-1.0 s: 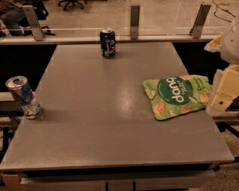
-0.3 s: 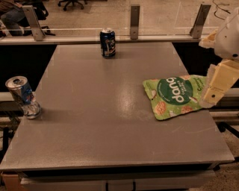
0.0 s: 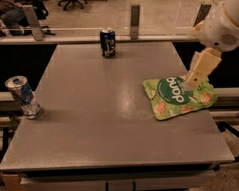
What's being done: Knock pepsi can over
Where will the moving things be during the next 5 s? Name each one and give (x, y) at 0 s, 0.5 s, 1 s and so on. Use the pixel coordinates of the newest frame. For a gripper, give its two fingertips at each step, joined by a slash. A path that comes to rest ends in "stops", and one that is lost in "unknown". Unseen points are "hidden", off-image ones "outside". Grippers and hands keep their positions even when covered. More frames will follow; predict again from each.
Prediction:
robot gripper: (188, 88)/(189, 34) (167, 68)/(175, 24) (155, 60)/(168, 22) (144, 56)/(160, 22) (128, 51)/(147, 25) (120, 49)/(137, 27) (112, 48)/(129, 27) (109, 51)/(126, 27) (104, 52)/(122, 27) (101, 49)/(116, 26) (99, 44)/(109, 29)

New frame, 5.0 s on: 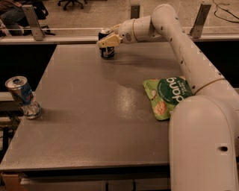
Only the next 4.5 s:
blue pepsi can: (106, 44) (108, 43) (118, 38) (129, 44) (141, 50) (136, 60) (131, 69) (122, 77) (116, 81) (115, 80)
robot gripper: (99, 44)/(109, 29) (102, 42)/(108, 31) (111, 39)/(116, 27) (123, 47)/(124, 32) (136, 54)/(133, 38) (132, 64)/(127, 48) (127, 74)/(121, 57) (123, 86)/(111, 61) (128, 90)/(108, 54) (138, 77)/(127, 41)

